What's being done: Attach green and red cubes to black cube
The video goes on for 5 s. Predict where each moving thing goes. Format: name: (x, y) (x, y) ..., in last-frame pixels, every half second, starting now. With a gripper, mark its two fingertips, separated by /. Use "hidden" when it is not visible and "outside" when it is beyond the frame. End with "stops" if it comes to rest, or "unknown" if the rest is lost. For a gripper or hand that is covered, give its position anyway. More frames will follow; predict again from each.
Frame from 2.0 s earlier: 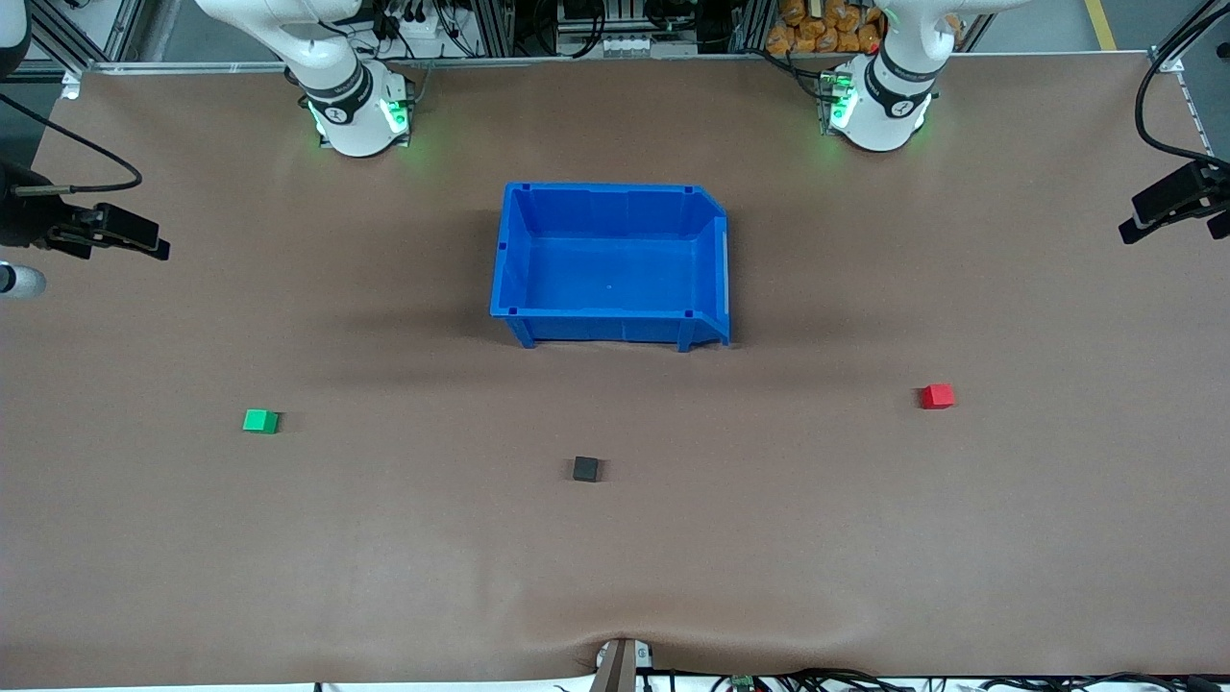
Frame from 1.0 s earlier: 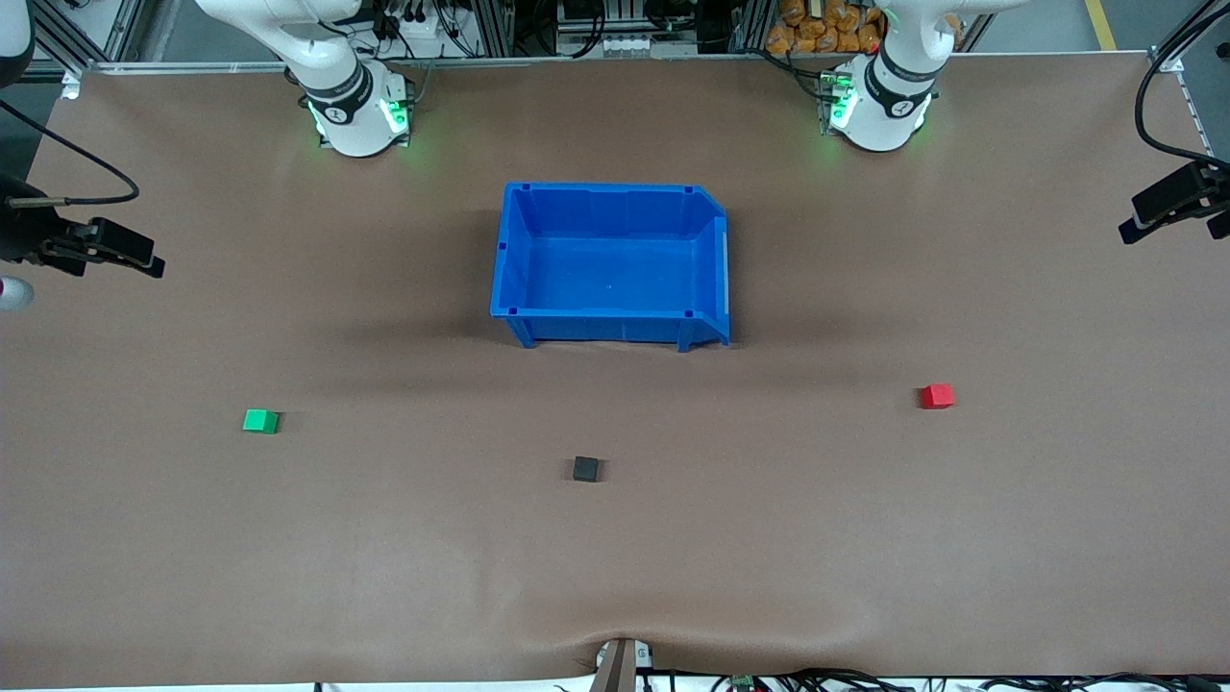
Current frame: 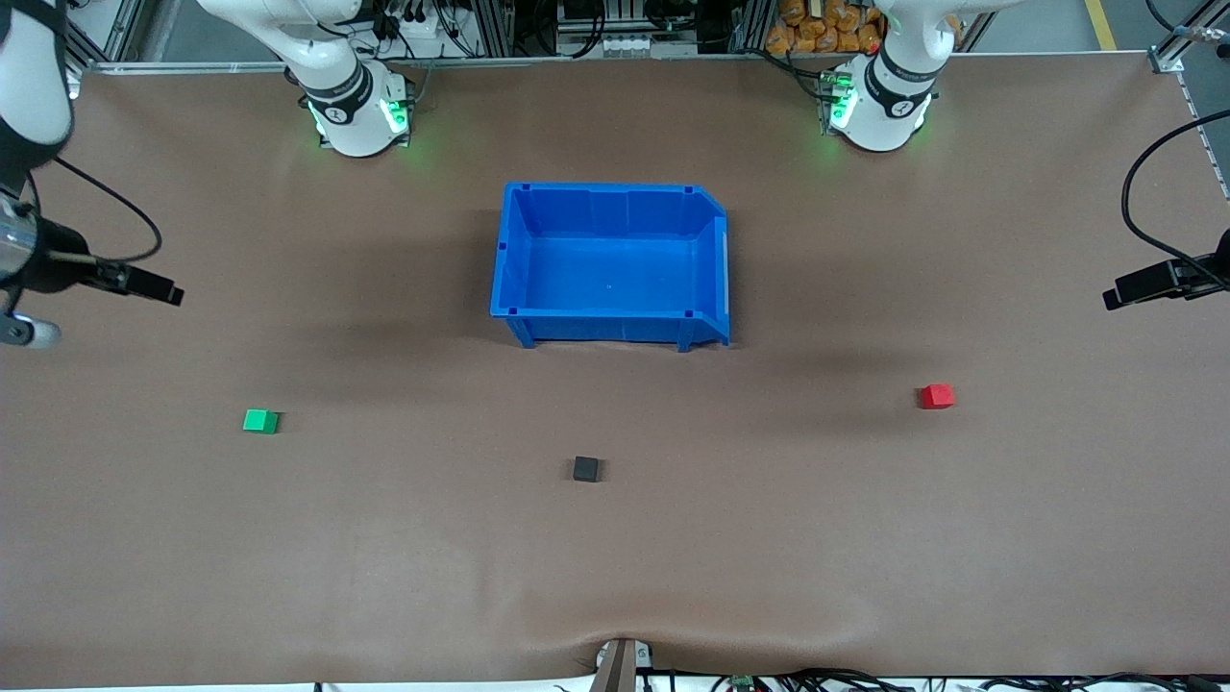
robot's left gripper: (1112, 305)/(1186, 295) (1096, 320)/(1167, 310) (1072, 343)/(1137, 332) (1022, 389)/(1081, 379) (980, 416)/(1033, 406) (912, 419)/(961, 411) (928, 420)/(978, 414) (922, 416)/(968, 413) (923, 414)/(957, 412) (922, 410)/(953, 408) (925, 409)/(945, 408)
robot's right gripper: (120, 286)/(180, 300) (162, 353)/(217, 364) (173, 389)/(231, 386) (188, 409)/(242, 405) (214, 423)/(265, 419) (229, 418)/(278, 415) (231, 417)/(280, 414) (233, 421)/(282, 417) (238, 421)/(282, 418) (252, 421)/(273, 419) (252, 422)/(272, 420)

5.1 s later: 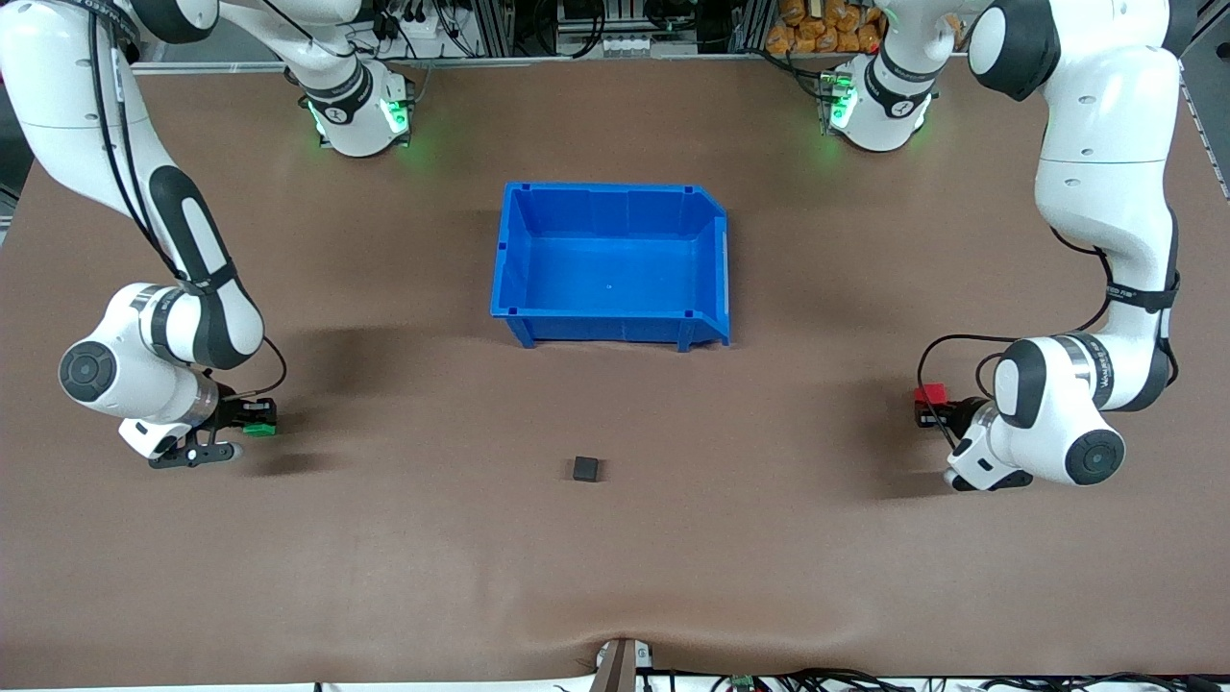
green cube: (258, 423) (240, 431) (213, 449) (197, 471) (257, 497) (325, 508) (385, 511) (430, 511) (435, 503) (437, 498) (440, 494)
red cube: (930, 396) (899, 403) (850, 424) (782, 441) (730, 453) (693, 463) (663, 471) (641, 478) (636, 481) (627, 480) (620, 476)
robot's left gripper: (921, 409)/(941, 408) (895, 412)/(913, 407) (851, 438)/(867, 427) (783, 454)/(794, 437) (738, 467)/(743, 446) (683, 473)/(685, 452) (664, 488)/(664, 466) (647, 488)/(645, 466) (640, 490)/(638, 468) (633, 489)/(631, 468) (628, 486)/(625, 465)
robot's right gripper: (250, 423)/(271, 420) (232, 429)/(253, 423) (201, 452)/(221, 438) (185, 481)/(200, 459) (250, 512)/(261, 488) (316, 530)/(325, 506) (389, 527)/(394, 503) (423, 525)/(427, 501) (432, 515)/(436, 491) stops

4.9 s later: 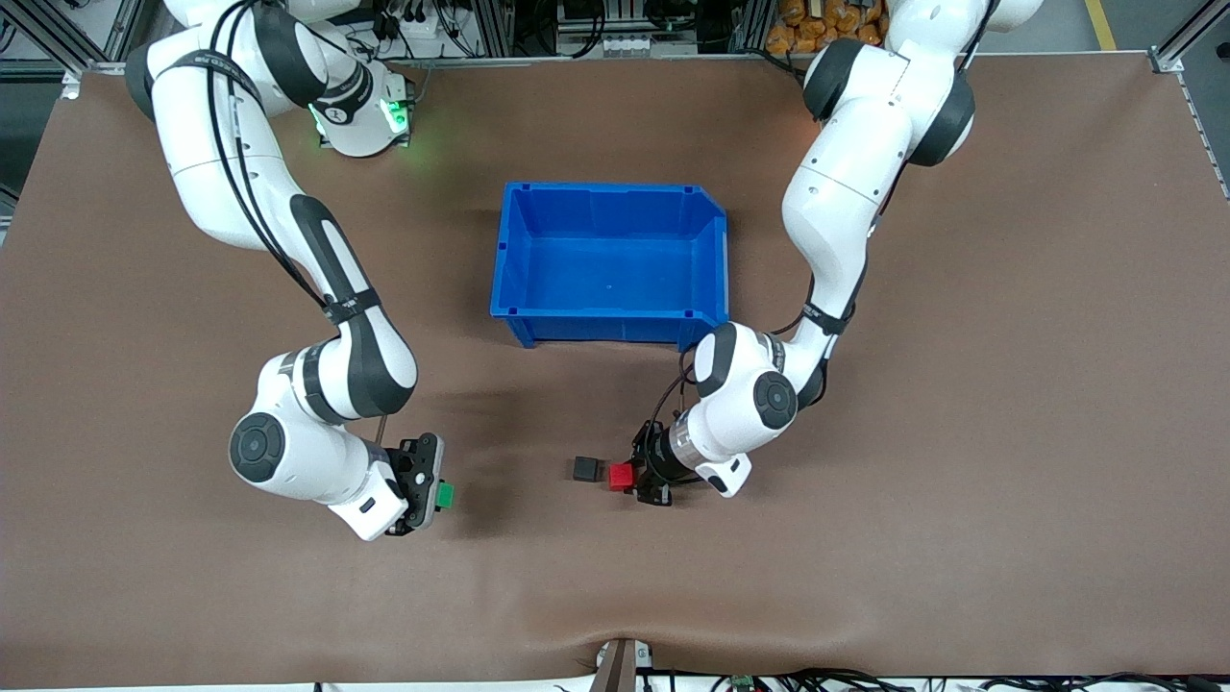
green cube: (440, 494) (441, 494) (442, 494) (442, 494) (442, 494) (442, 494) (450, 491) (477, 479) (504, 468) hidden hidden
robot's left gripper: (628, 486)/(626, 465) (626, 485)/(624, 464) (622, 483)/(621, 462) (621, 484)/(619, 462) (620, 483)/(618, 462) (613, 480)/(612, 459) (614, 488)/(615, 452) (619, 491)/(620, 440) (661, 502)/(666, 448) (746, 497)/(767, 444) (852, 480)/(899, 439)
robot's right gripper: (435, 507)/(438, 484) (436, 506)/(439, 483) (436, 506)/(439, 483) (436, 506)/(440, 483) (436, 506)/(439, 482) (436, 506)/(439, 482) (440, 504)/(444, 481) (471, 491)/(475, 468) (497, 482)/(503, 460) (528, 481)/(534, 460) (536, 481)/(541, 460)

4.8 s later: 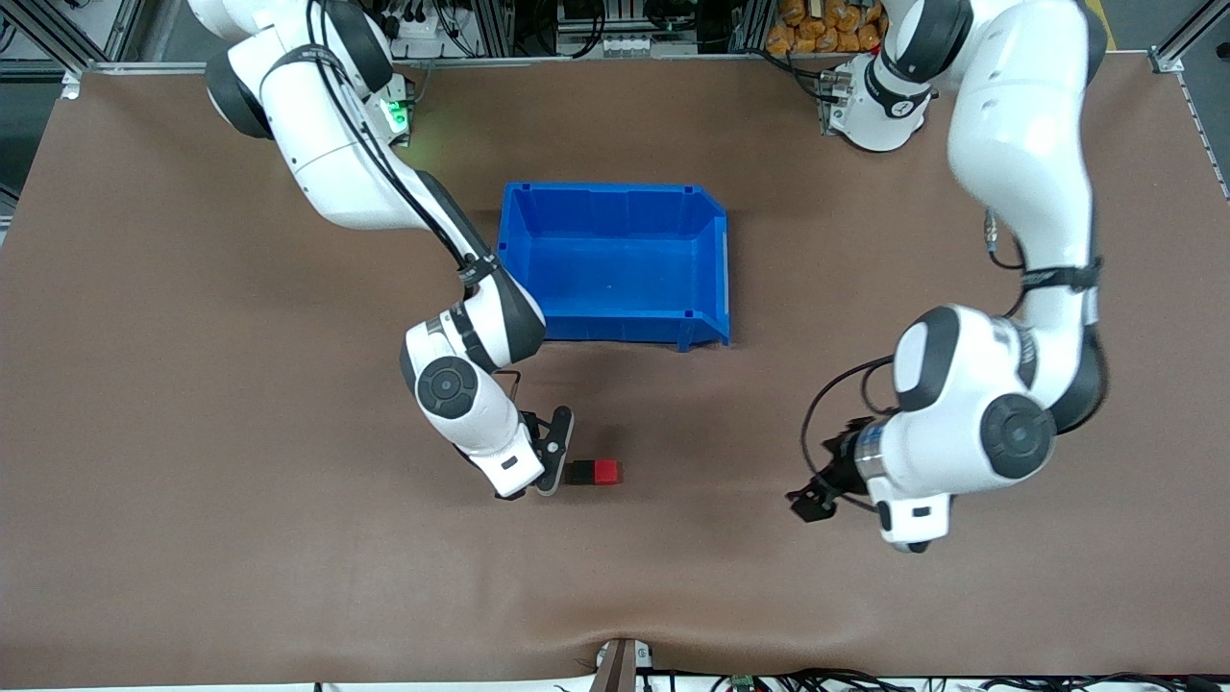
robot's left gripper: (796, 496)/(829, 447) (928, 468)/(986, 436) (1093, 373)/(1173, 359) (1075, 326)/(1153, 315) (1061, 288)/(1137, 281) (1068, 290)/(1145, 283) (1073, 272)/(1150, 264) (1076, 273)/(1154, 265) (1087, 271)/(1166, 263) stops
robot's right gripper: (529, 481)/(535, 460) (541, 483)/(546, 461) (550, 481)/(555, 460) (556, 481)/(562, 460) (557, 491)/(568, 452) (549, 500)/(565, 451) (502, 501)/(524, 451) (444, 484)/(482, 435) (296, 469)/(351, 423) (168, 400)/(238, 362) (89, 313)/(164, 291)

